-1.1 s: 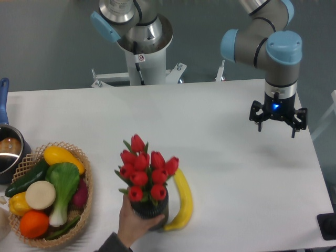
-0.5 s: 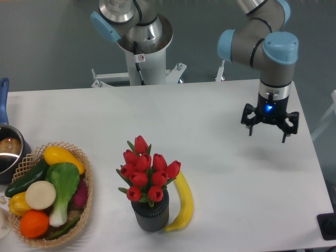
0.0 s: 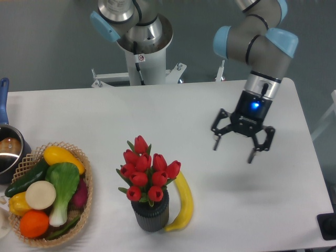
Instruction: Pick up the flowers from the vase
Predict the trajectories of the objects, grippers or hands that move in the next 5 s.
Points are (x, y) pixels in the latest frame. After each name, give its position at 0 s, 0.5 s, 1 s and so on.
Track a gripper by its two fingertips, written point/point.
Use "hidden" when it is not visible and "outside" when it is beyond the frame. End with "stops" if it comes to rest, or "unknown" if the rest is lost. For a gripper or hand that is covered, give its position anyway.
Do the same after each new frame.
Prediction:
red tulip bouquet: (148, 173) (148, 173) (148, 173) (147, 174) (145, 176) (140, 181) (141, 170) (137, 157) (146, 143) (200, 123) (271, 138)
gripper: (247, 160)/(216, 149) (204, 176)/(175, 157) (180, 181)/(155, 158) (169, 195)/(146, 170) (159, 197)/(138, 174) (147, 185)/(147, 185) (148, 175)/(148, 175) (142, 169)/(142, 169) (141, 154)/(141, 154) (198, 136)/(198, 136) (275, 142)/(275, 142)

